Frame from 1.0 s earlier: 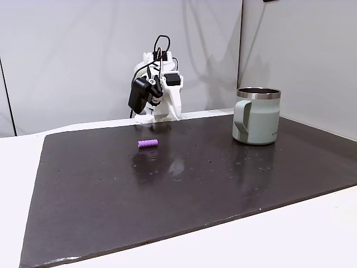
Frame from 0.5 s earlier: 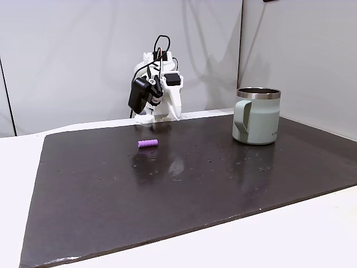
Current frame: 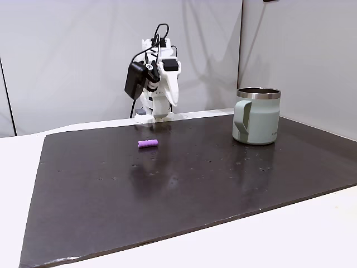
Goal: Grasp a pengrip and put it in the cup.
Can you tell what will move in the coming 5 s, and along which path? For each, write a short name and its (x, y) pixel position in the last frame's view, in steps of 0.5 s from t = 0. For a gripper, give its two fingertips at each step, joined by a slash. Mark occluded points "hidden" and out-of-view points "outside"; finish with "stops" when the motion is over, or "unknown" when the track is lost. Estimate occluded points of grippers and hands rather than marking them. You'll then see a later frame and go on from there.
purple pen grip: (148, 143) (148, 143) (148, 143) (148, 143) (148, 143) (148, 143) (151, 136) (170, 103) (216, 75) (253, 64) (265, 64)
white robot gripper: (176, 104)/(175, 106) (154, 97)/(154, 98) (143, 113)/(143, 113) (144, 131)/(143, 127) (146, 147)/(144, 139) (147, 151)/(145, 141) (148, 139)/(147, 135) (168, 105)/(166, 102) (214, 76)/(212, 76) (253, 64)/(248, 66) (269, 59)/(260, 66)

